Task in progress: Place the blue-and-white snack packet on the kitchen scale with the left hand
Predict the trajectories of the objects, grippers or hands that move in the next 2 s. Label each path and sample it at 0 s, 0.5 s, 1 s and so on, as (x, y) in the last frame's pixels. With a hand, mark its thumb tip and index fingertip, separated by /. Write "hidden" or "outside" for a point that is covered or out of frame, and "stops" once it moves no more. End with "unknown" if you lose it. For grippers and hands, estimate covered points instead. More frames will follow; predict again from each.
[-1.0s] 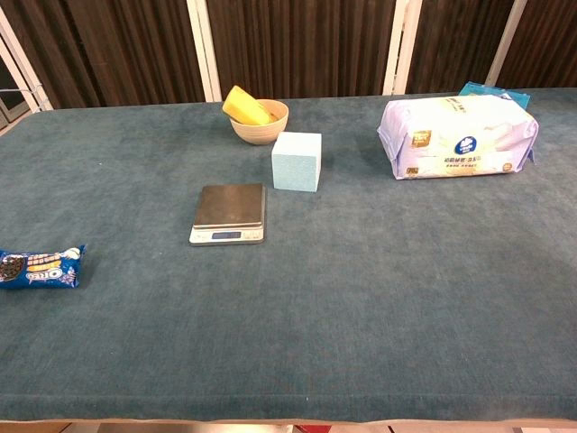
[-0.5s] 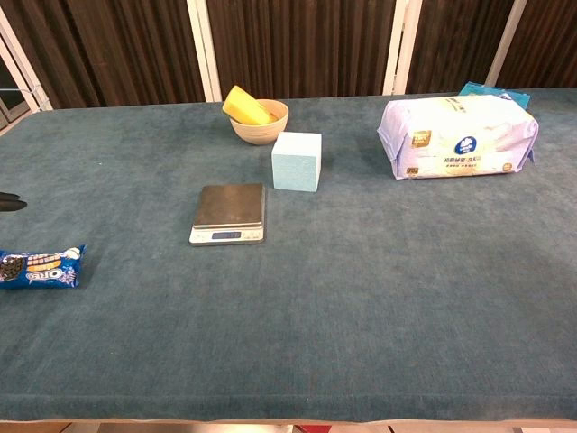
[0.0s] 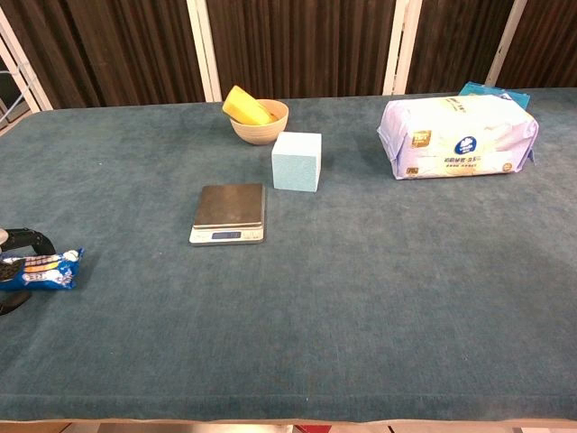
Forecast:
blue-and-white Oreo packet: (32, 272) (75, 226) (192, 191) (218, 191) (219, 193)
left robot hand: (30, 292)/(51, 258) (80, 243)/(92, 213) (193, 210)/(201, 179) (203, 215)/(218, 171) (163, 202)/(181, 129)

